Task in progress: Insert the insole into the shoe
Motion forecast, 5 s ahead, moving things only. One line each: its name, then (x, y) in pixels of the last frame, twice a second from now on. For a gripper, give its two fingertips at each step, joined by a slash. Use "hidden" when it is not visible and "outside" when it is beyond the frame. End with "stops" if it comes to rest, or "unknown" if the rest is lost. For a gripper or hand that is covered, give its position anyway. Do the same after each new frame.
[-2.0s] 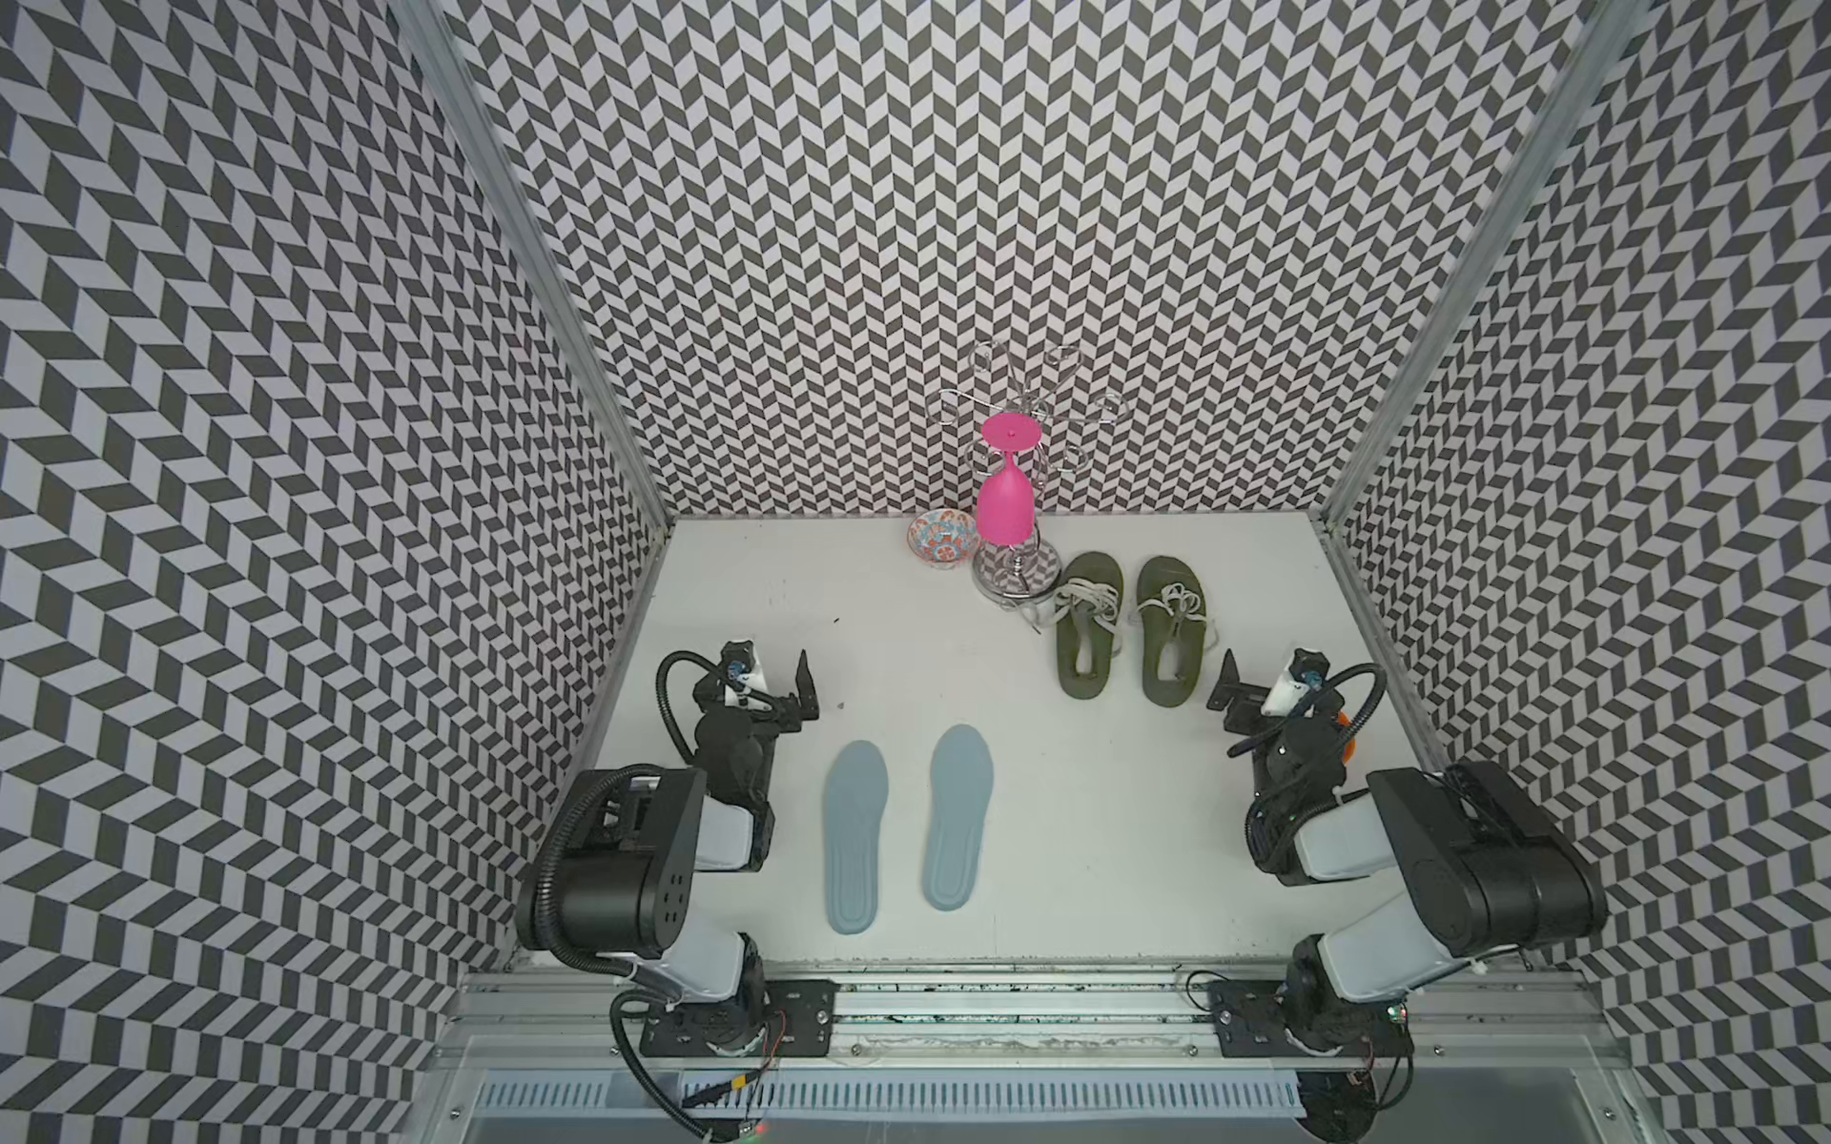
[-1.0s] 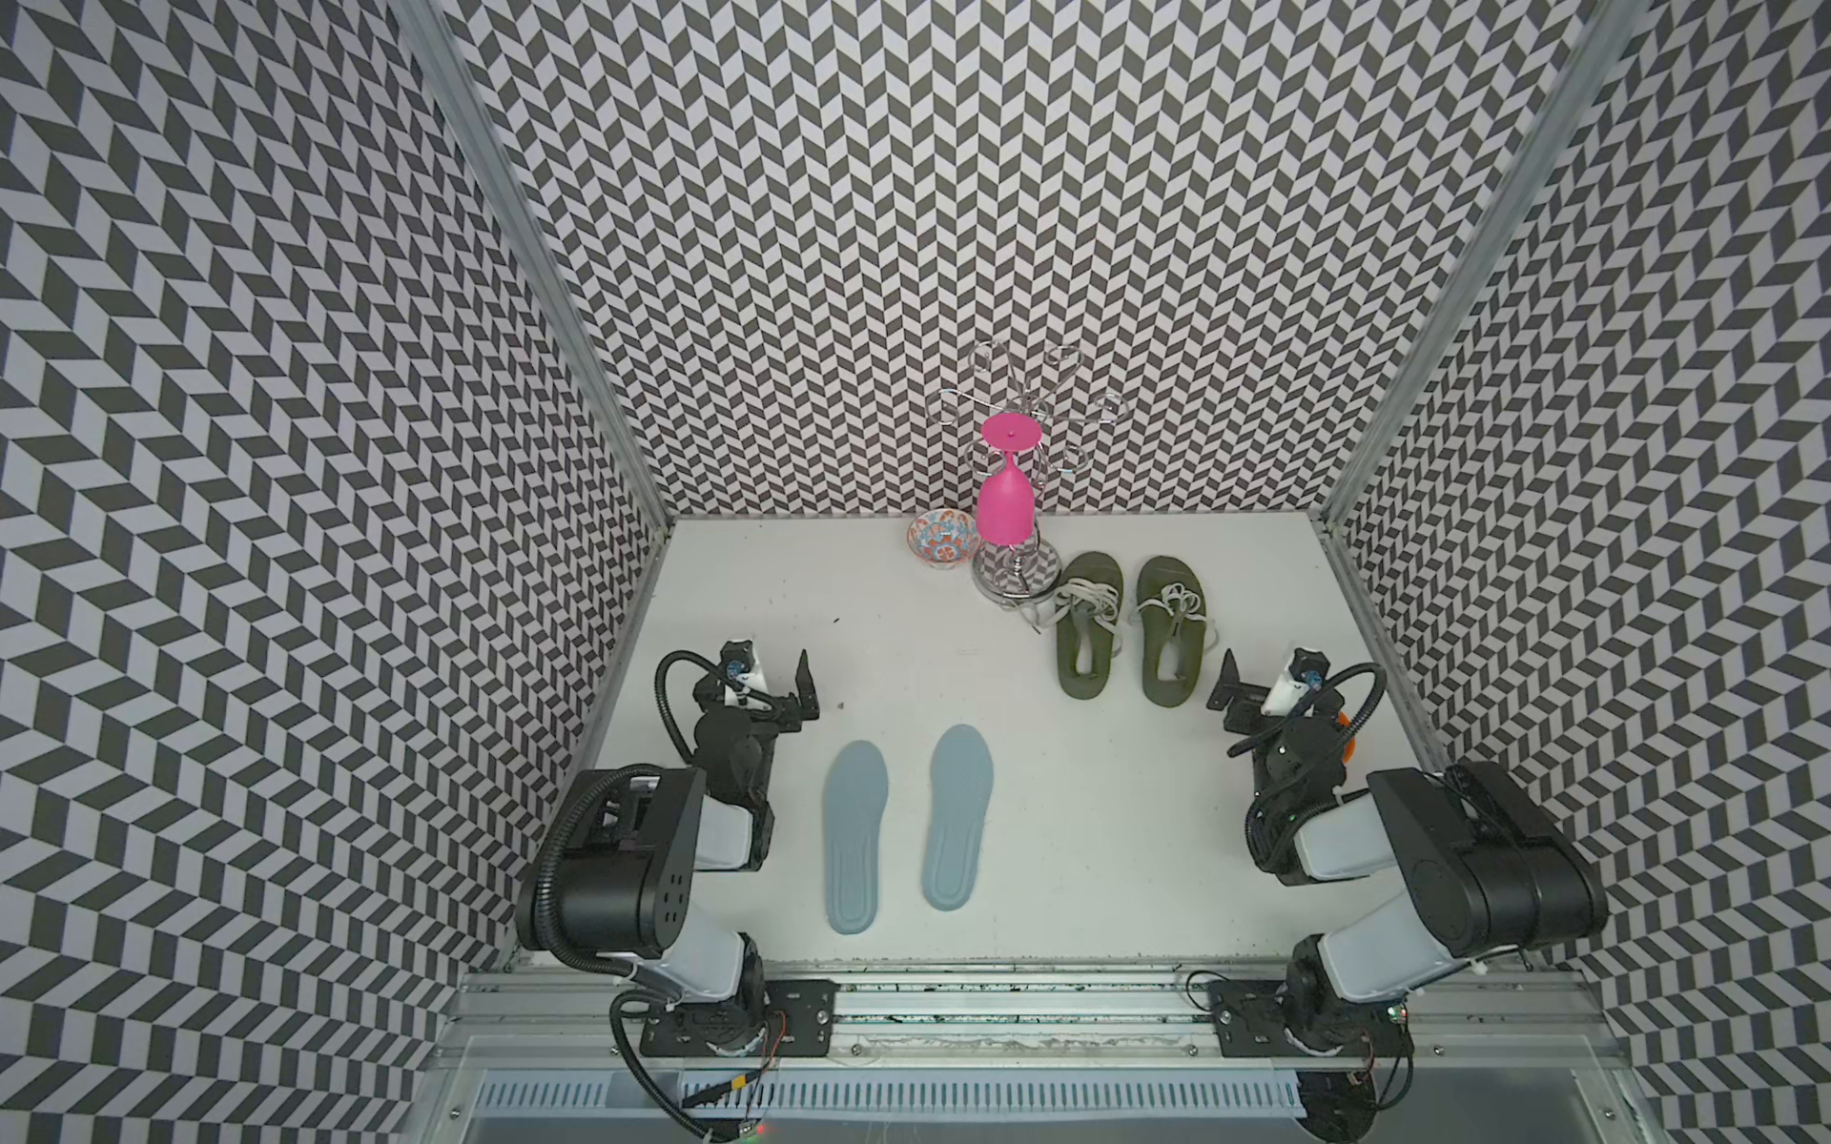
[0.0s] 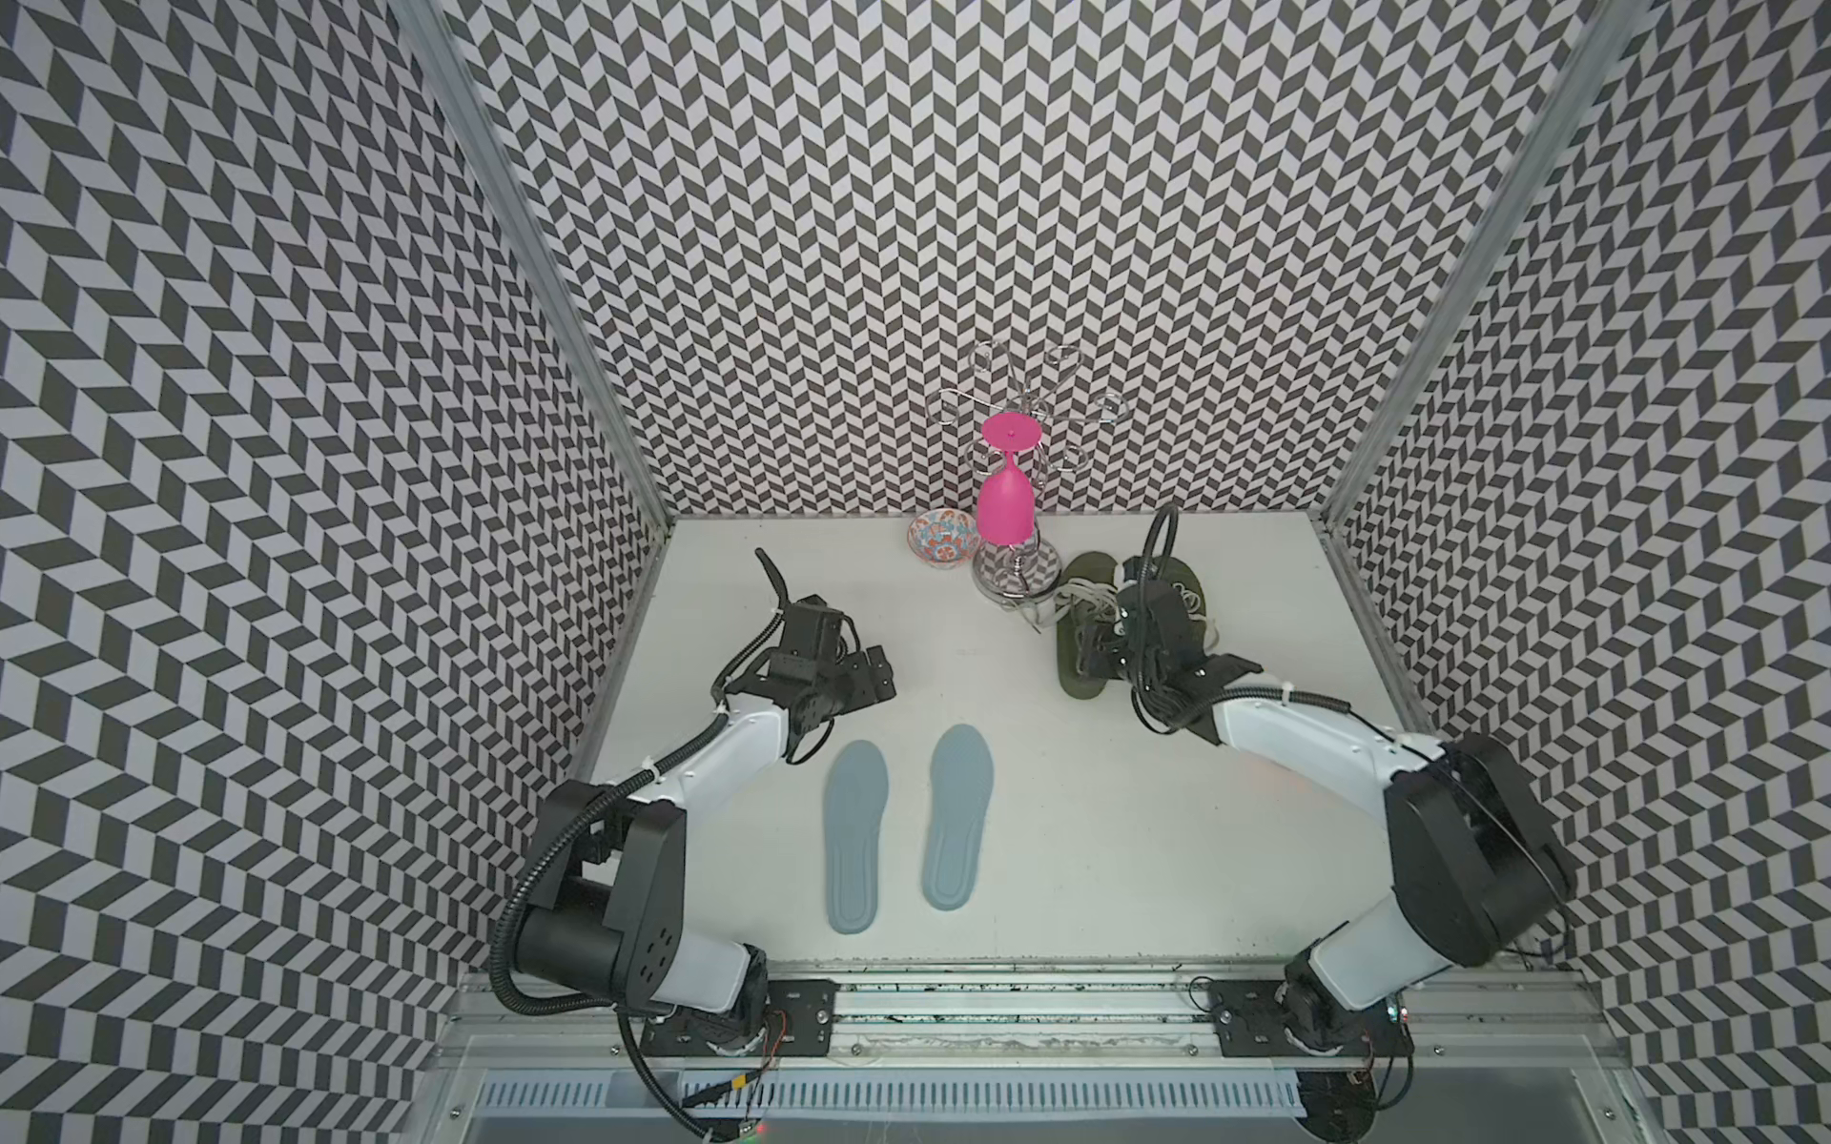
olive green shoe: (1087, 623) (1087, 623) (1087, 623) (1087, 623) (1087, 623) (1079, 678) (1066, 697) stops
robot's left gripper: (829, 690)/(886, 671) (839, 663)/(897, 644) (895, 642)/(955, 635) (952, 673)/(1011, 667) (931, 668)/(990, 660) (969, 685)/(1029, 680) (1008, 731)/(1064, 726) (1007, 708)/(1050, 702) (1033, 692)/(1041, 691) stops
robot's right gripper: (1082, 631)/(1117, 635) (1080, 639)/(1108, 641) (1094, 638)/(1100, 638) (1083, 653)/(1120, 656) (1092, 650)/(1113, 651) (1099, 707)/(1105, 708) (1072, 742)/(1083, 745) (1070, 742)/(1085, 745) (1057, 740)/(1098, 745) (1043, 685)/(1087, 690) (1049, 697)/(1094, 699)

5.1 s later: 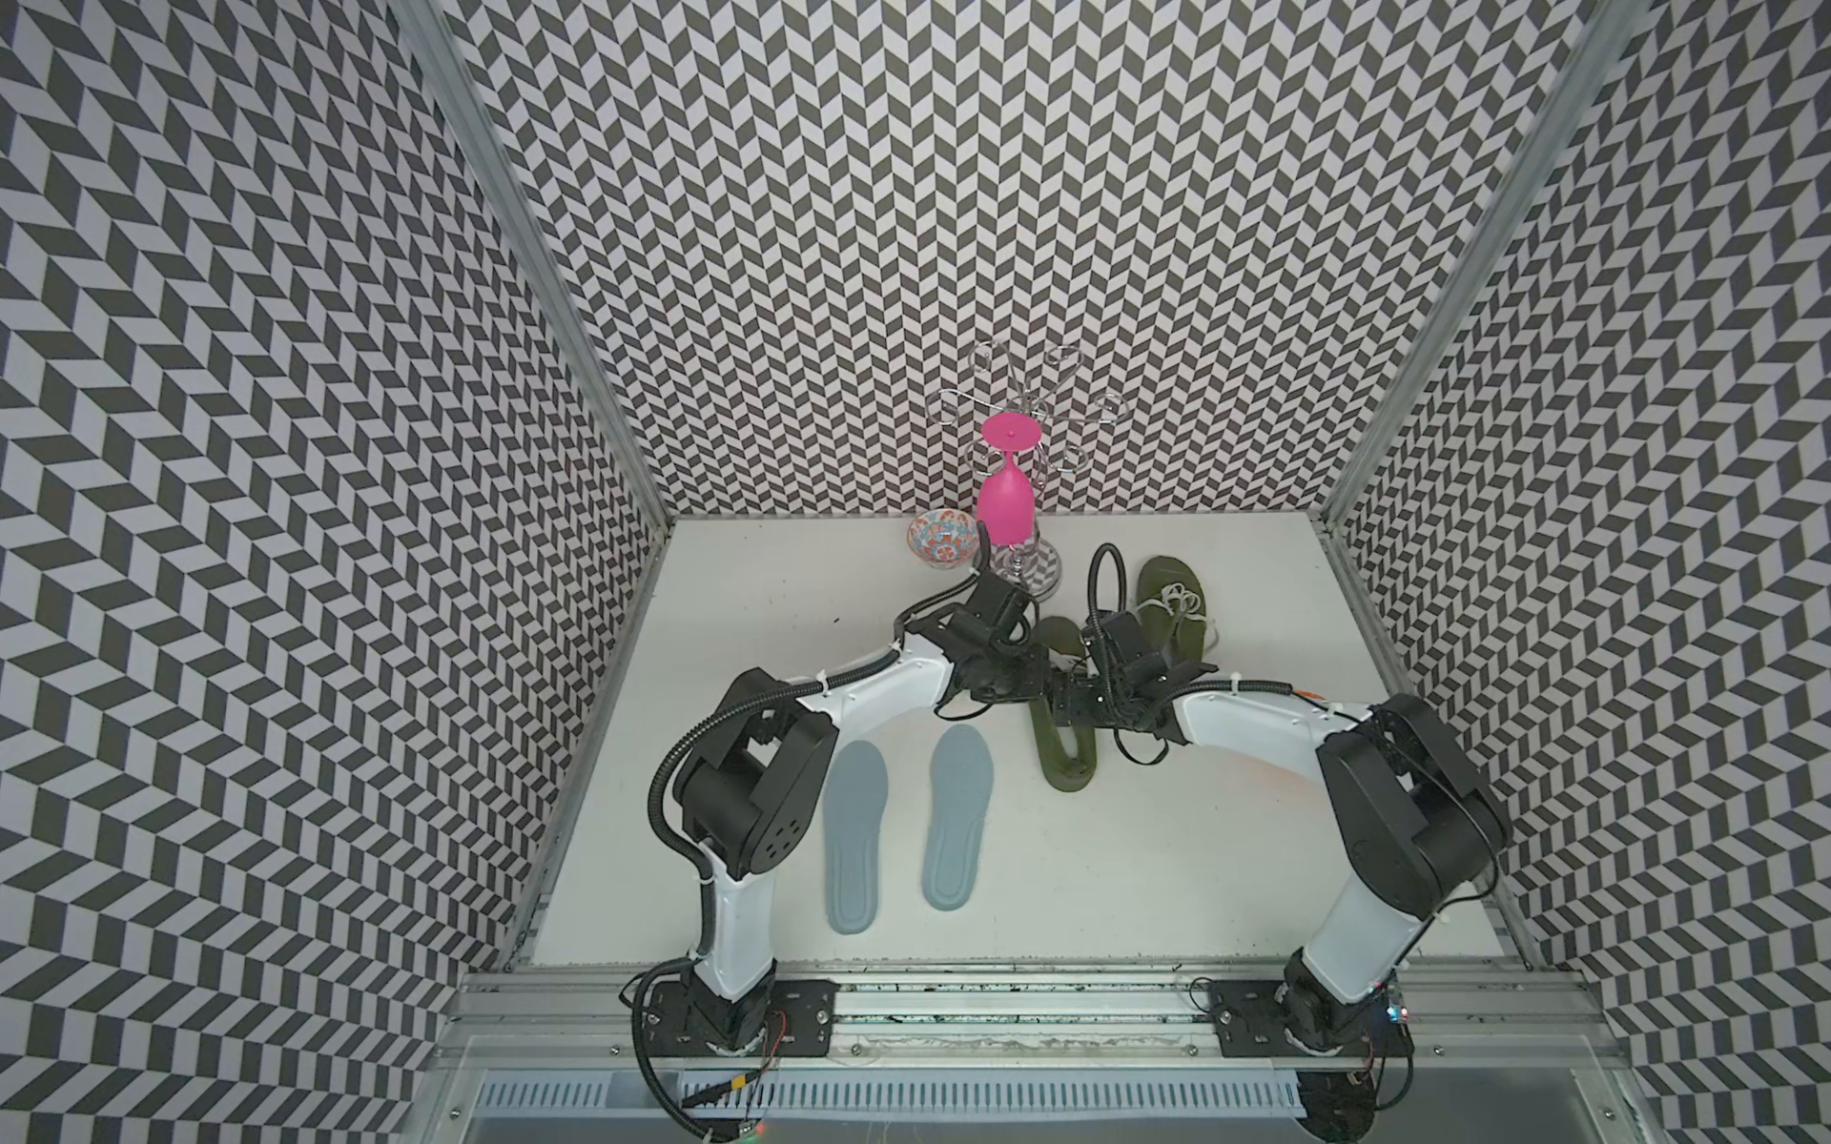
robot's left gripper: (1045, 686)/(1051, 686) (1019, 694)/(1025, 694) (1013, 697)/(1018, 697) (1006, 703)/(1010, 703) (1003, 707)/(1031, 710) (996, 657)/(1049, 685) (1009, 644)/(1057, 687) (1048, 657)/(1063, 672) (1063, 678)/(1066, 680) (1051, 688)/(1056, 687) (1030, 689)/(1034, 689)
robot's right gripper: (1051, 700)/(1097, 702) (1103, 685)/(1137, 692) (1105, 688)/(1117, 690) (1106, 689)/(1110, 690) (1096, 688)/(1103, 690) (1096, 687)/(1105, 689) (1095, 686)/(1105, 688) (1084, 691)/(1115, 697) (1092, 731)/(1134, 744) (1105, 734)/(1150, 746) (1130, 734)/(1168, 742)

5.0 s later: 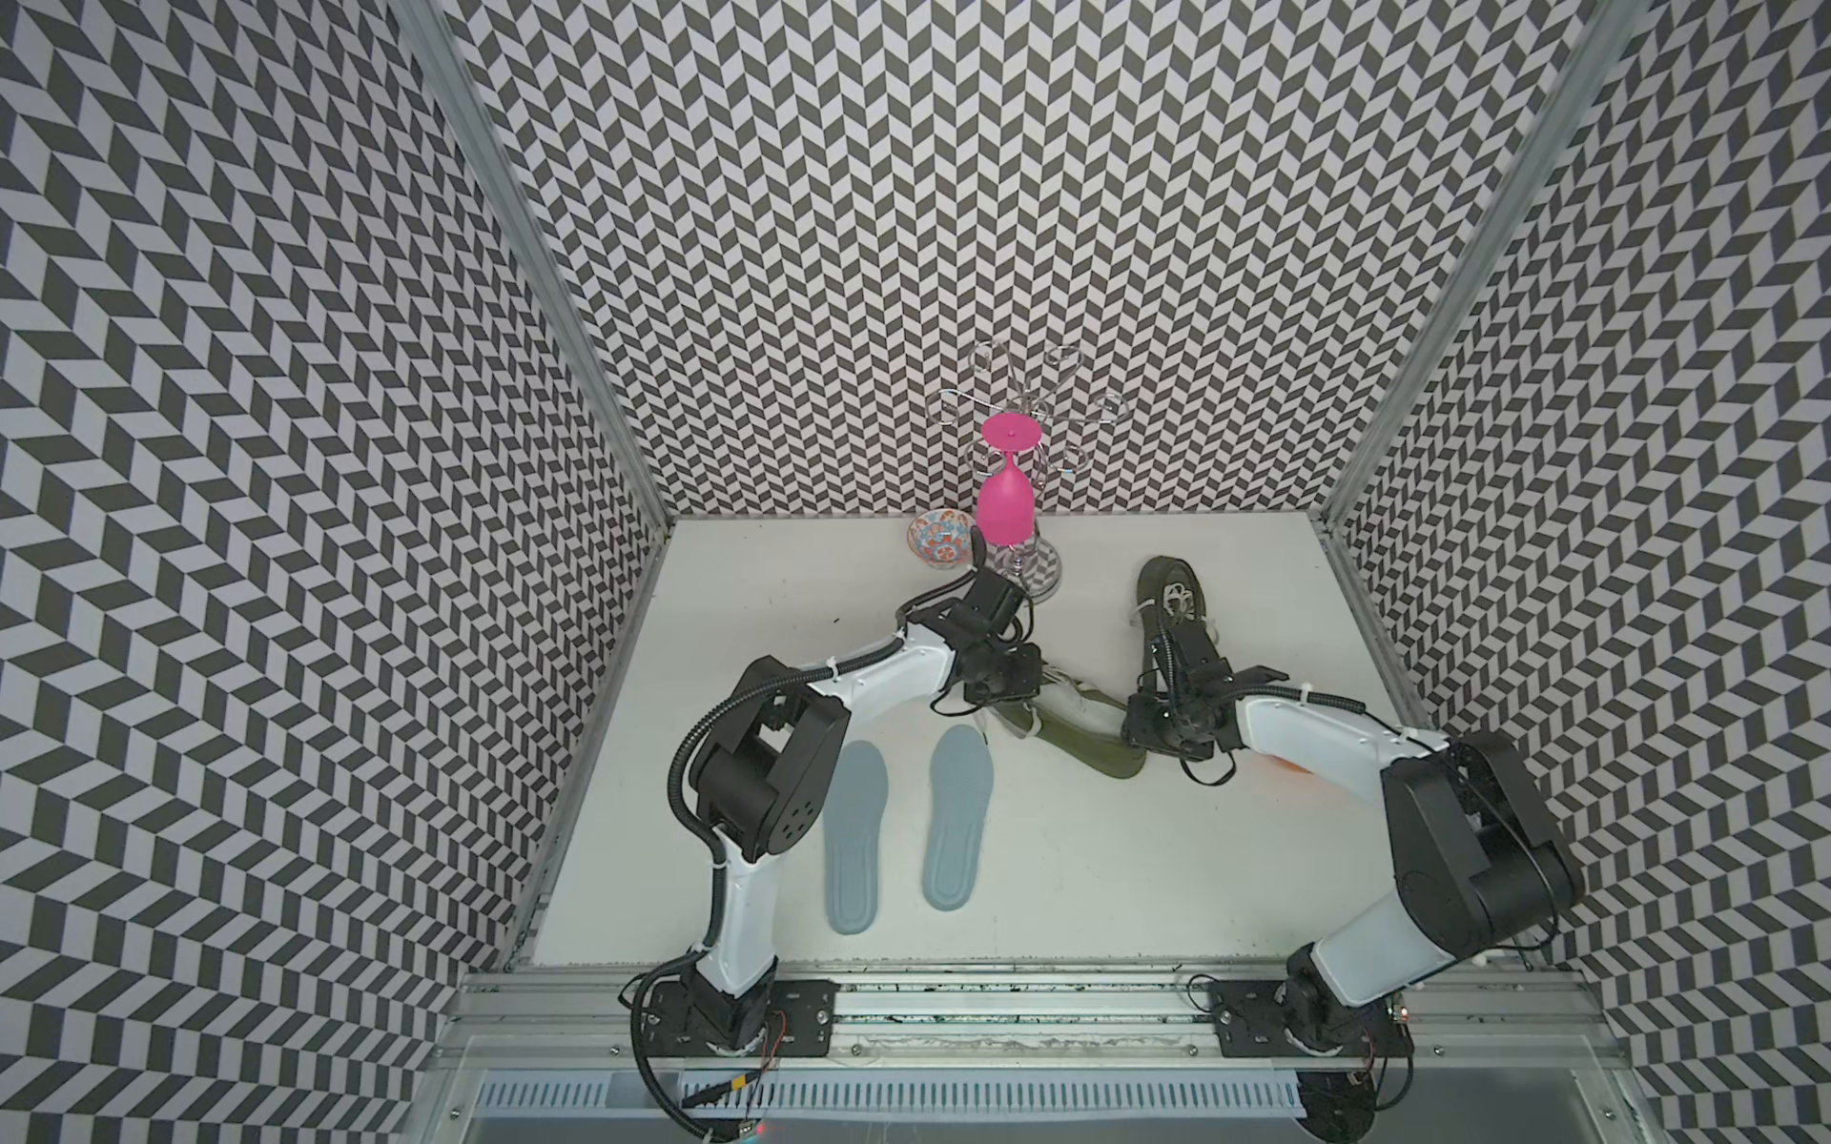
light blue insole: (853, 835) (853, 835) (853, 835) (853, 835) (853, 835) (853, 835) (854, 833) (855, 832) (865, 812) (881, 778) (914, 695)
robot's left gripper: (1030, 689)/(1034, 689) (1020, 692)/(1027, 691) (1005, 682)/(1018, 680) (1000, 674)/(1026, 672) (919, 657)/(960, 649) (823, 800)/(855, 785) (823, 804)/(853, 789) (817, 805)/(849, 789) (832, 808)/(842, 802) (841, 751)/(843, 750) (880, 663)/(883, 663)
robot's right gripper: (1130, 734)/(1168, 742) (1140, 724)/(1164, 730) (1126, 726)/(1158, 731) (1114, 701)/(1152, 706) (1102, 692)/(1139, 697) (1059, 721)/(1093, 722) (1059, 719)/(1093, 720) (1059, 719)/(1095, 719) (1058, 710)/(1094, 710) (1022, 728)/(1051, 723) (961, 706)/(986, 708)

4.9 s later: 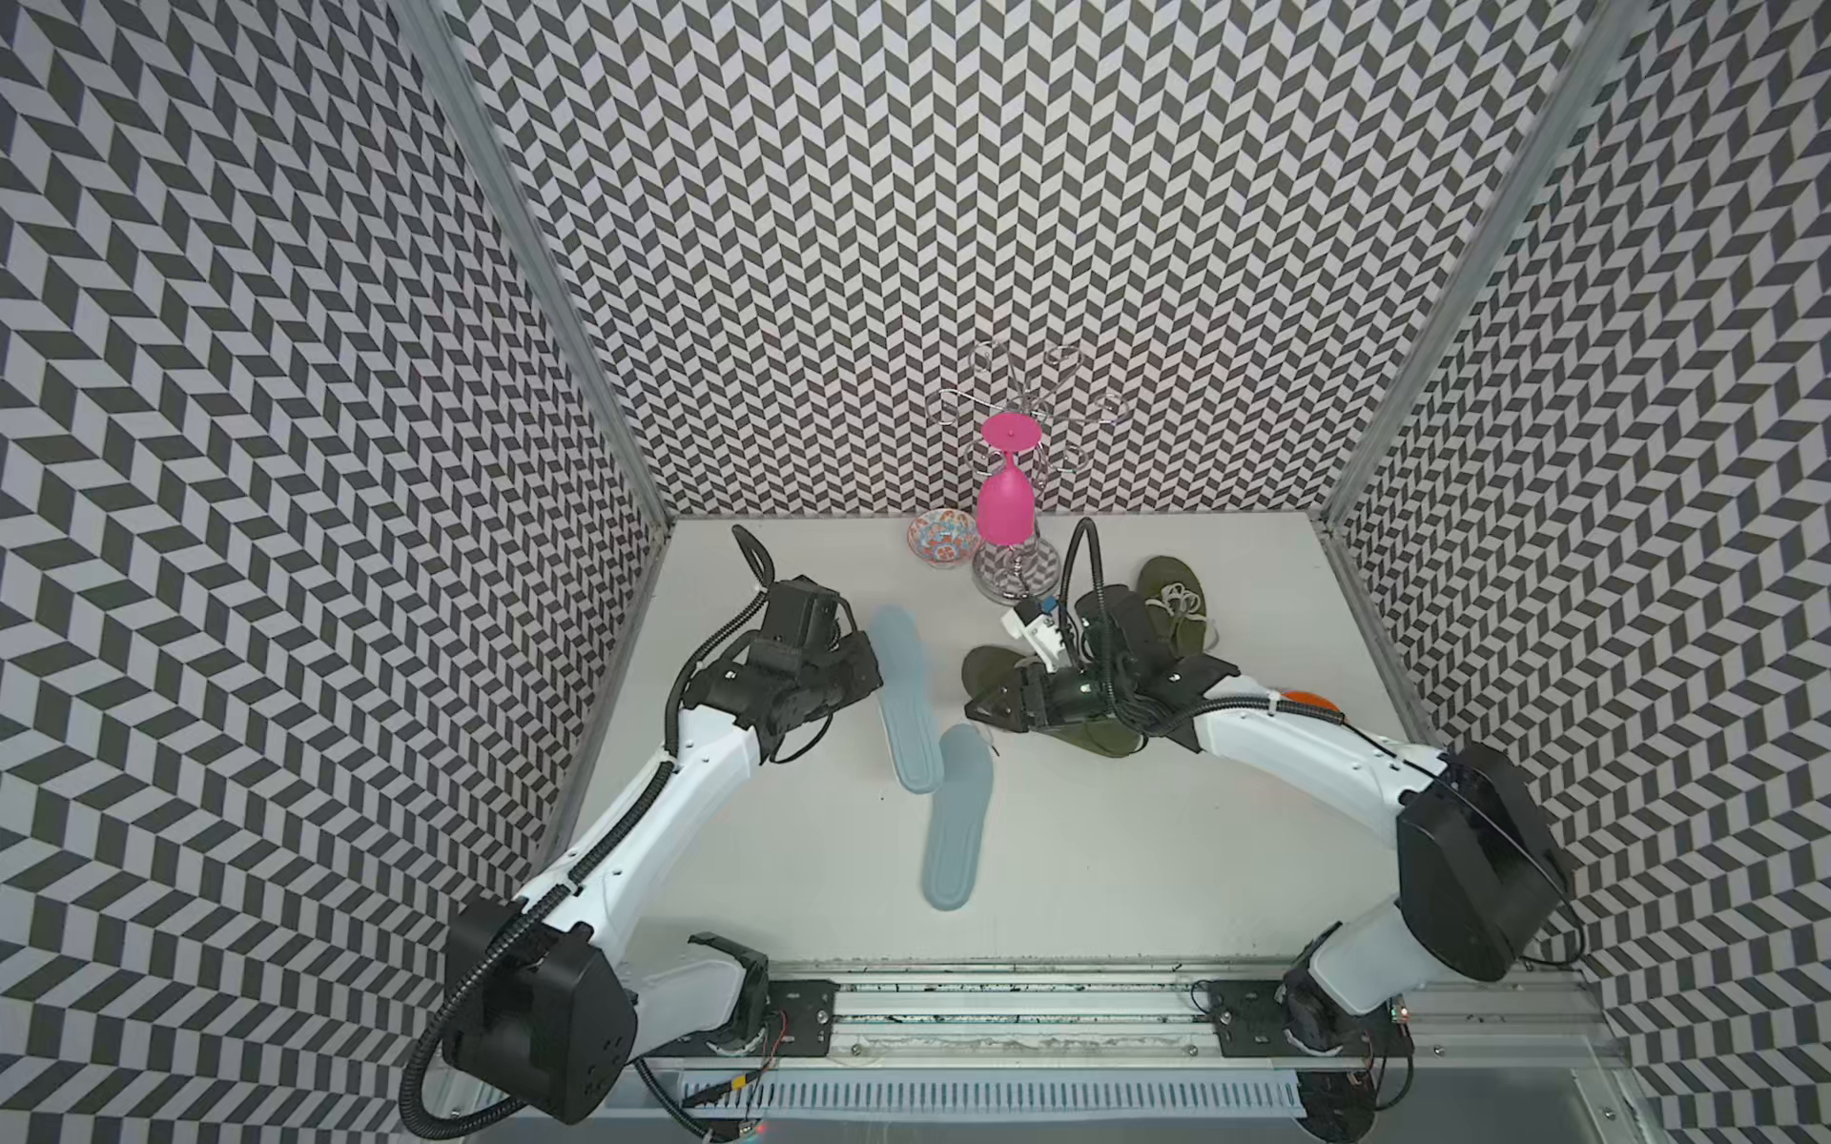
light blue insole: (907, 695) (940, 695) (958, 691) (987, 715) (999, 736) (1001, 727) (1003, 720) (1008, 734) (996, 727) stops
robot's left gripper: (869, 670)/(871, 669) (910, 664)/(912, 663) (918, 659)/(924, 657) (914, 647)/(960, 659) (947, 633)/(978, 658) (973, 684)/(987, 696) (976, 691)/(978, 692) (984, 701)/(986, 702) (966, 688)/(968, 688) stops
robot's right gripper: (967, 710)/(992, 710) (952, 695)/(970, 699) (957, 696)/(961, 697) (998, 724)/(1001, 723) (1014, 743)/(1017, 741) (1013, 736)/(1016, 733) (1011, 749)/(1037, 726) (994, 750)/(1023, 717) (960, 760)/(995, 717) (953, 760)/(996, 716) (964, 741)/(999, 709)

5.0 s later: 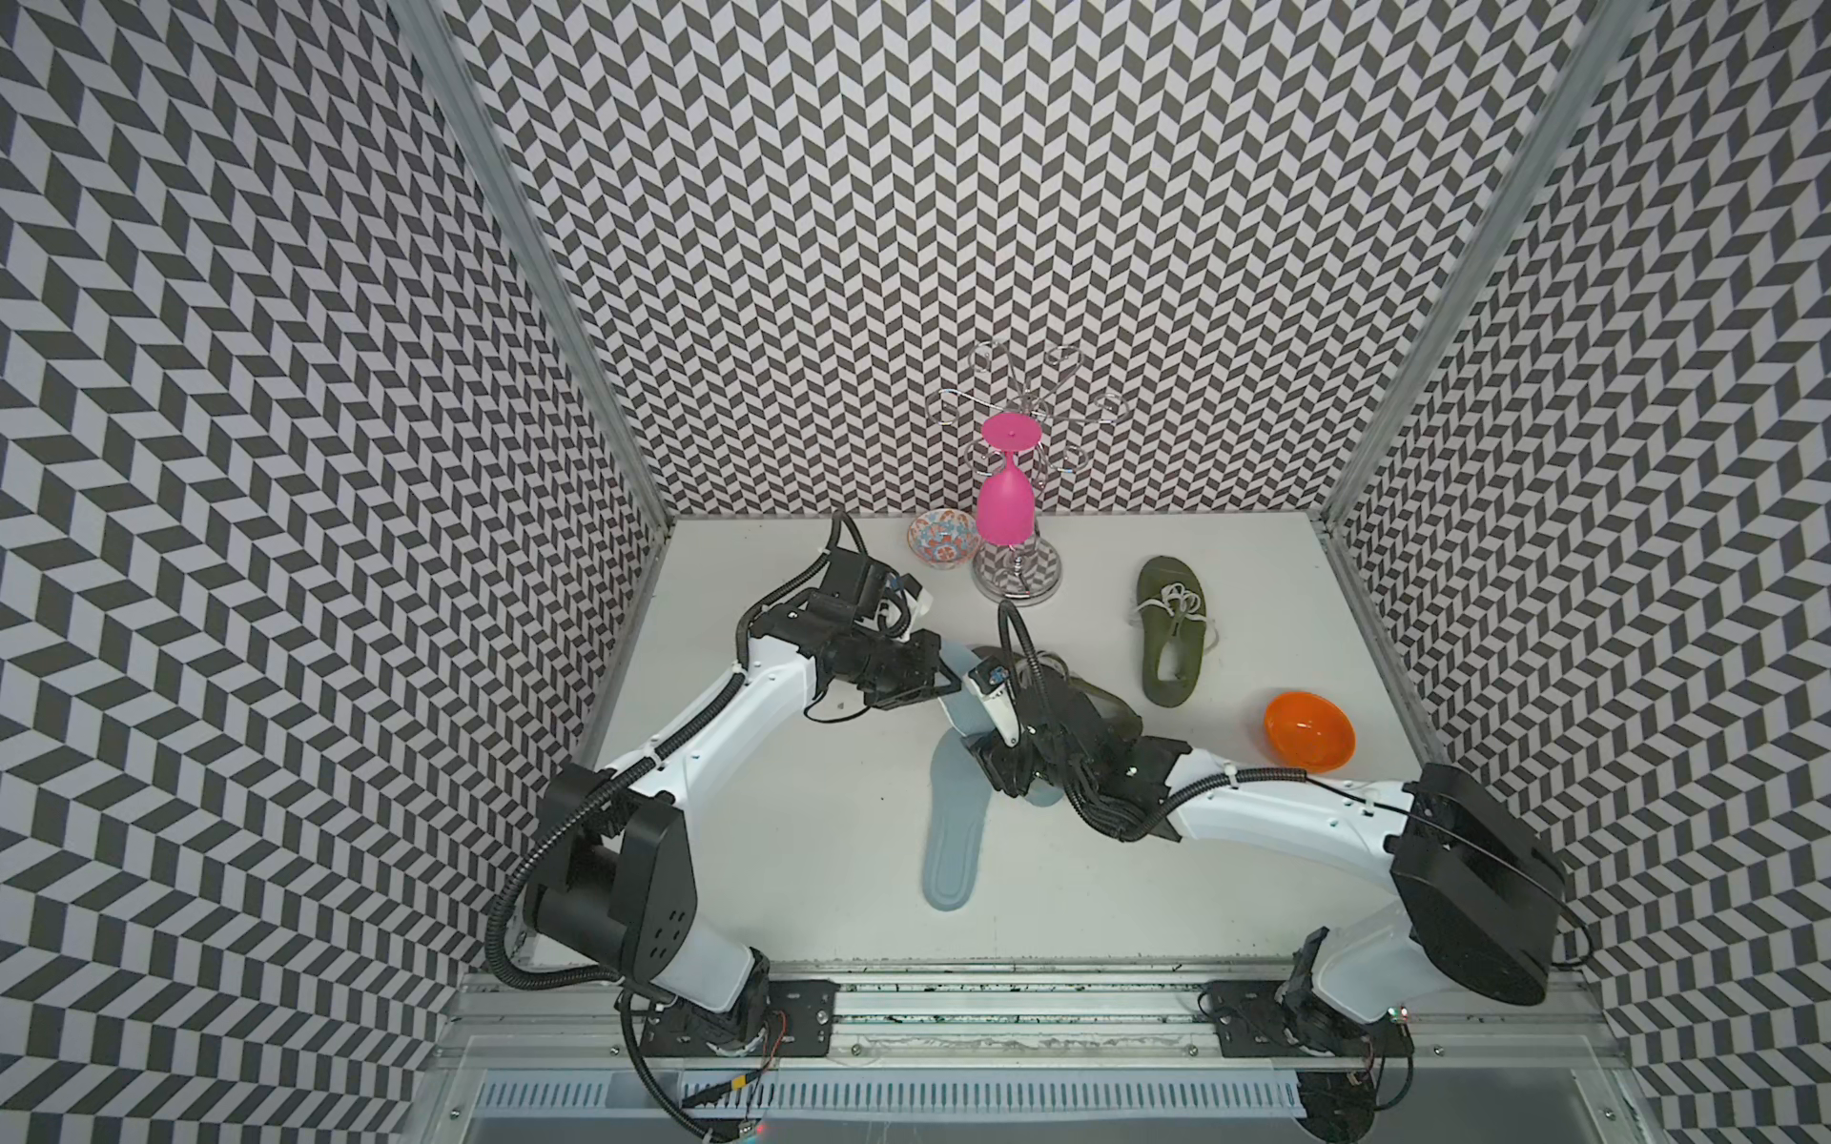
light blue insole: (993, 724) (990, 727) (983, 737) (978, 736) (968, 737) (962, 735) (961, 727) (964, 724) (973, 724) (1002, 716) (1141, 673)
robot's left gripper: (956, 687)/(959, 686) (943, 681)/(958, 676) (942, 681)/(960, 678) (950, 682)/(953, 681) (942, 676)/(944, 675) (936, 676)/(938, 675) (936, 671)/(939, 671) (937, 672)/(939, 672) (922, 672)/(944, 666) (876, 624)/(900, 617) (951, 657)/(985, 658)
robot's right gripper: (964, 740)/(998, 710) (963, 741)/(991, 715) (950, 754)/(976, 725) (944, 757)/(976, 718) (935, 750)/(969, 705) (933, 756)/(967, 708) (932, 741)/(966, 696) (938, 734)/(960, 703) (949, 740)/(965, 717) (974, 726)/(988, 711) (1107, 679)/(1127, 673)

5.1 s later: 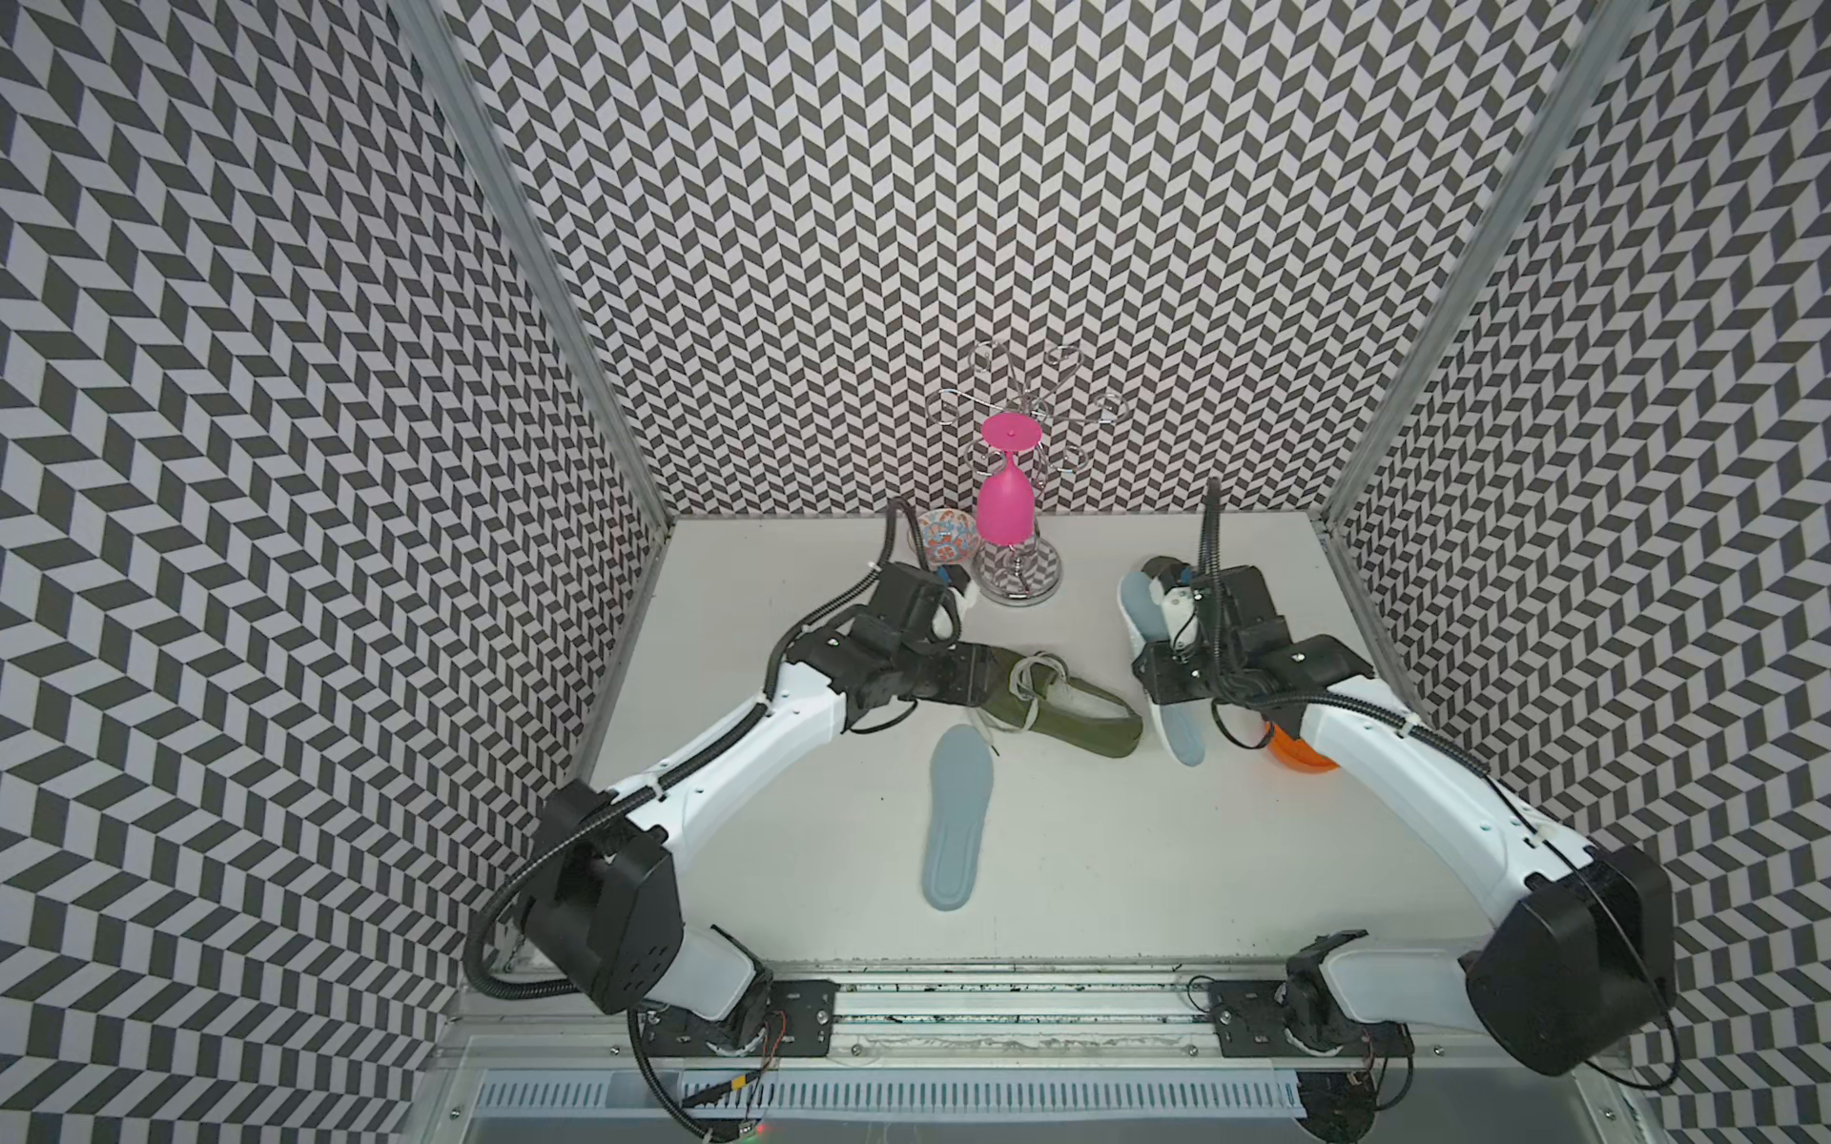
light blue insole: (1162, 666) (1187, 652) (1181, 658) (1163, 693) (1140, 749) (1134, 760) (1133, 771) (1119, 792) (1099, 786) (1108, 760) (1117, 744)
robot's left gripper: (970, 673)/(1004, 677) (1033, 688)/(1070, 704) (1010, 673)/(1044, 691) (1021, 673)/(1028, 676) (1019, 681)/(1020, 682) (1014, 662)/(1016, 664) (1043, 660)/(1044, 662) stops
robot's right gripper: (1132, 669)/(1153, 666) (1162, 649)/(1184, 649) (1157, 647)/(1178, 648) (1144, 699)/(1163, 699) (1106, 763)/(1124, 759) (1105, 764)/(1124, 760) (1104, 779)/(1123, 776) (1086, 798)/(1104, 797) (1069, 790)/(1086, 791) (1083, 757)/(1100, 756) (1089, 752)/(1107, 750)

